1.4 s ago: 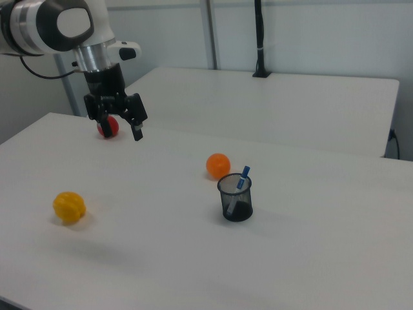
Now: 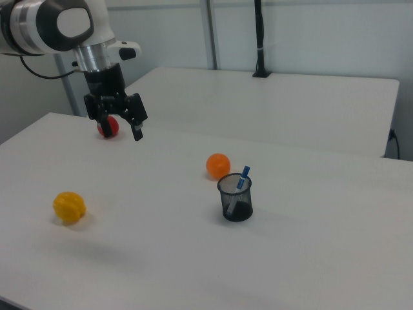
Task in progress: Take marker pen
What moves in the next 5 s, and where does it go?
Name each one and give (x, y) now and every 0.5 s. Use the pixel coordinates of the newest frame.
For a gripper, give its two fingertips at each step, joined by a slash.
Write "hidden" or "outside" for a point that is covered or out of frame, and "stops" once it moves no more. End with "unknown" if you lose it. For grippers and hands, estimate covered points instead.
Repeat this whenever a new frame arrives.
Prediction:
gripper: (139, 139)/(112, 136) (139, 140)/(112, 137) (140, 140)/(112, 138) (159, 147)/(132, 143) (194, 153)/(168, 147) (226, 155)/(202, 147) (245, 161)/(222, 151) (253, 169)/(233, 161) (252, 174)/(241, 169) (252, 172)/(245, 169) (252, 168)/(248, 167)

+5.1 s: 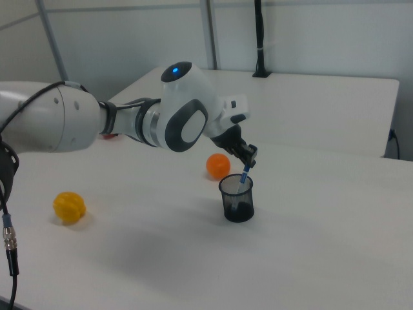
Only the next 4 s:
blue and white marker pen: (241, 185) (224, 169) (206, 153) (176, 165) (143, 184) (133, 198) (138, 203) (139, 205) (140, 207)
gripper: (253, 165)/(249, 164) (255, 124)/(250, 123) (230, 122)/(226, 120) (172, 144)/(167, 143) (143, 164)/(138, 163) (146, 176)/(141, 175) (151, 175)/(136, 172) (153, 163)/(129, 159) (131, 142)/(106, 138)

